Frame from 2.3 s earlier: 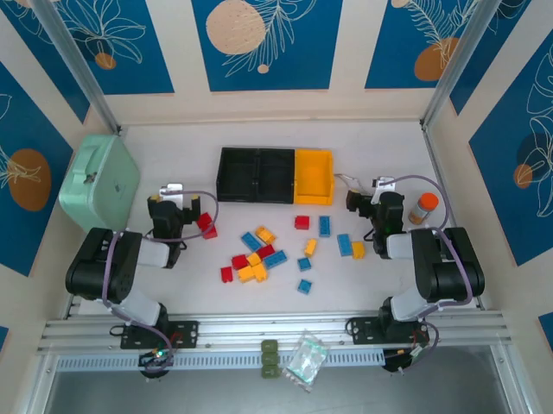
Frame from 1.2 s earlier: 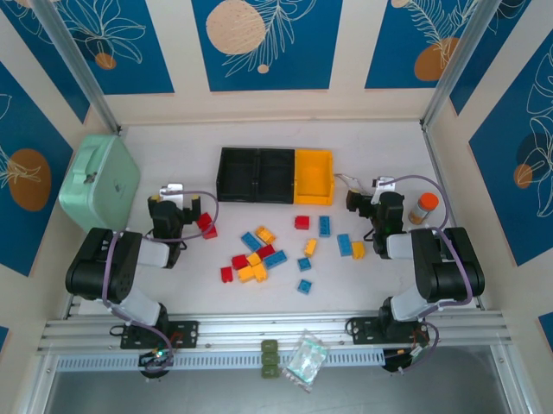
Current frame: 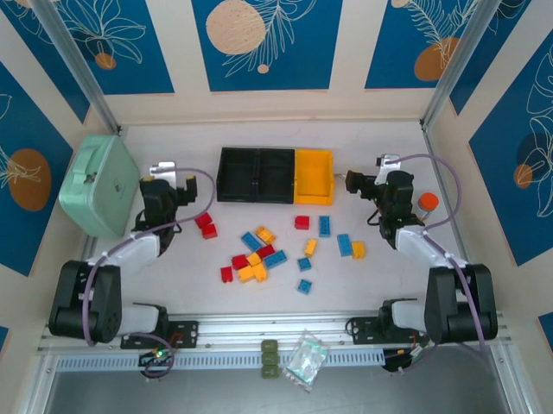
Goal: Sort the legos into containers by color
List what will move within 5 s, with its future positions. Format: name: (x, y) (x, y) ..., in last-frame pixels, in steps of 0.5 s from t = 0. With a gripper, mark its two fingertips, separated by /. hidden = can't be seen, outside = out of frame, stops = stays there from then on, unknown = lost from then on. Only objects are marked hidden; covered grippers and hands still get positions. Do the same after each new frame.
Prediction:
long blue lego brick: (324, 226) (324, 226) (324, 226) (324, 225) (322, 206) (318, 189) (314, 182) (308, 185) hidden (308, 185) (308, 185)
robot's left gripper: (154, 179)/(186, 178) (184, 192)/(205, 188) (217, 227)/(234, 226) (221, 230)/(239, 229) (225, 229)/(243, 228) (228, 220)/(246, 218) (224, 219)/(242, 216) (221, 222)/(239, 219) (219, 229)/(237, 226) (195, 239)/(217, 234) (200, 234)/(215, 232)
robot's right gripper: (355, 172)/(385, 174) (346, 177)/(363, 186) (320, 227)/(337, 230) (319, 227)/(330, 228) (322, 220)/(330, 221) (309, 173)/(316, 174) (309, 182)/(317, 183) (304, 181)/(317, 182) (307, 182)/(321, 183) (303, 213)/(317, 214) (300, 220)/(314, 221)

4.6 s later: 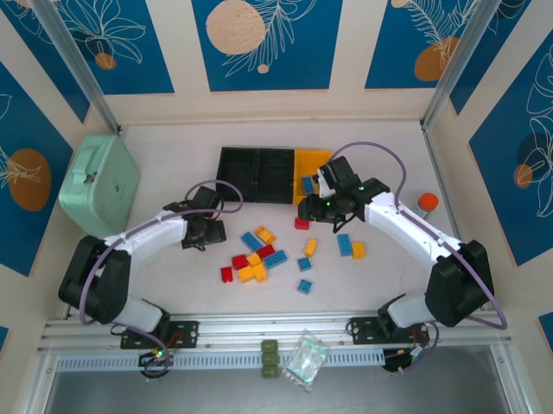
robot's left gripper: (194, 240)/(217, 236) (203, 233)/(213, 231) (210, 220)/(220, 219) (247, 190)/(258, 190) (268, 180)/(278, 181) (266, 184)/(281, 185) (268, 178)/(285, 179) (248, 201)/(264, 203) (245, 225)/(267, 232) (256, 226)/(276, 239) (255, 229)/(273, 243)
robot's right gripper: (303, 215)/(317, 215) (299, 221)/(313, 222) (296, 219)/(310, 220) (306, 221)/(320, 223) (311, 226)/(324, 229) (311, 226)/(325, 229) (312, 226)/(327, 229) (313, 230)/(327, 233) (314, 232)/(329, 236) (337, 235)/(351, 242) (335, 234)/(348, 242)

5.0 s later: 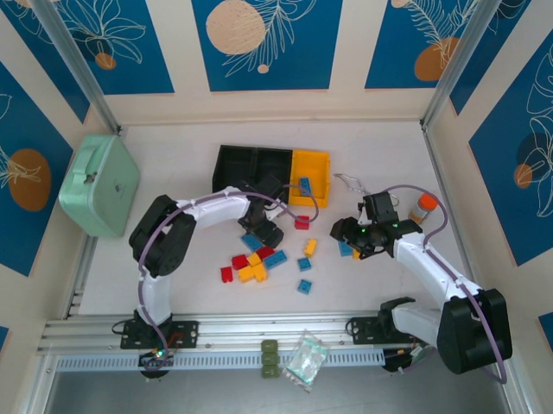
red lego brick: (302, 223) (302, 223) (302, 223) (302, 223) (302, 223) (302, 223) (302, 223) (302, 223) (302, 223) (302, 223) (289, 204)
robot's left gripper: (255, 229)/(273, 243) (259, 230)/(273, 240) (236, 196)/(253, 199) (226, 169)/(243, 168) (223, 176)/(244, 174) (225, 181)/(247, 178) (212, 204)/(236, 201) (208, 208)/(232, 204) (218, 216)/(240, 212) (220, 233)/(241, 229) (221, 231)/(241, 226)
robot's right gripper: (335, 235)/(349, 242) (334, 234)/(347, 241) (320, 235)/(334, 241) (315, 234)/(328, 239) (314, 232)/(328, 237) (323, 212)/(332, 216) (325, 203)/(328, 204) (327, 194)/(331, 196) (307, 193)/(322, 196) (296, 224)/(315, 226) (296, 218)/(307, 218)

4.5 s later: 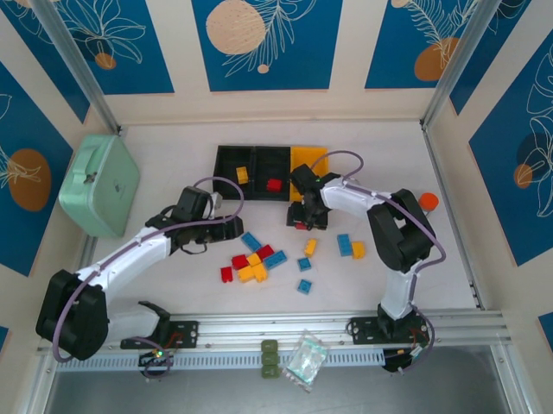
red lego brick: (302, 223) (289, 204) (276, 185) (268, 180) (266, 184) stops
yellow lego brick: (358, 250) (358, 250) (358, 250) (358, 250) (358, 250) (358, 250) (358, 250) (359, 246) (360, 241) (361, 237) (309, 208)
robot's left gripper: (220, 233)/(241, 229) (221, 231)/(241, 226) (220, 231)/(240, 225) (216, 234)/(236, 228) (215, 235)/(235, 229) (230, 234)/(249, 230) (257, 233)/(276, 233) (259, 233)/(278, 233) (260, 233)/(278, 233) (254, 225)/(273, 225) (212, 221)/(232, 214)
robot's right gripper: (296, 225)/(315, 226) (296, 218)/(307, 218) (274, 179)/(285, 179) (261, 177)/(272, 178) (260, 175)/(277, 175) (291, 189)/(309, 190) (348, 234)/(367, 239) (352, 246)/(369, 254) (360, 249)/(370, 254) (358, 234)/(367, 238) (304, 186)/(313, 188)

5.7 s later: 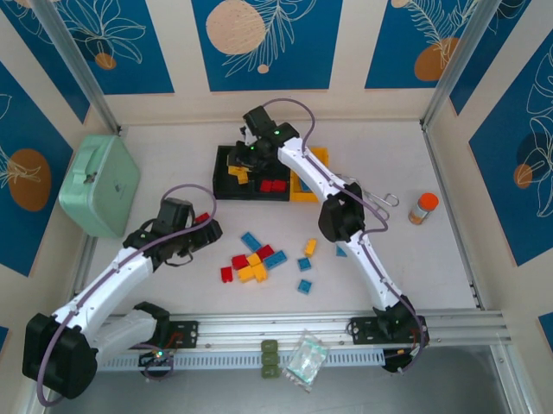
red lego brick: (203, 220) (203, 220) (203, 220) hidden hidden hidden hidden hidden (273, 173) (276, 167) (278, 164)
robot's left gripper: (197, 241)/(216, 231) (198, 245)/(217, 234) (198, 240)/(218, 231) (192, 228)/(217, 219) (190, 226)/(214, 219) (197, 221)/(209, 218) (215, 202)/(227, 199) (258, 171)/(270, 169) (265, 171)/(280, 170) (266, 171)/(284, 171) (265, 198)/(282, 198)
robot's right gripper: (232, 166)/(240, 167) (225, 170)/(237, 173) (230, 161)/(243, 164) (282, 197)/(299, 199) (306, 214)/(323, 218) (305, 213)/(322, 218) (303, 215)/(320, 219) (310, 217)/(326, 223) (314, 216)/(330, 222) (320, 216)/(336, 223) (334, 226)/(352, 233)

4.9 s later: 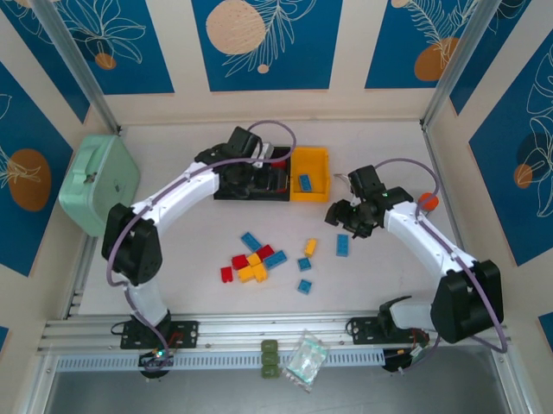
long blue lego brick: (342, 245) (342, 245) (336, 231) (322, 194) (310, 175) (304, 171) (303, 171) (303, 170) (303, 170) hidden (303, 170)
narrow yellow lego brick: (310, 248) (310, 248) (310, 248) (310, 248) (310, 248) (310, 248) (310, 248) (311, 248) (312, 248) (304, 225) (266, 191)
robot's left gripper: (266, 186)/(284, 186) (261, 223)/(277, 223) (262, 225)/(279, 225) (255, 227)/(272, 227) (247, 229)/(264, 228) (246, 231)/(263, 230) (243, 229)/(261, 227) (240, 232)/(258, 234) (237, 240)/(255, 243) (233, 239)/(251, 239) (206, 238)/(224, 232)
robot's right gripper: (332, 222)/(350, 229) (335, 239)/(351, 244) (338, 245)/(345, 247) (321, 196)/(328, 197) (305, 173)/(312, 174) (301, 170)/(314, 172) (306, 175)/(320, 177) (309, 223)/(325, 225) (308, 248)/(319, 249) (303, 227)/(309, 228) (263, 185)/(269, 186)

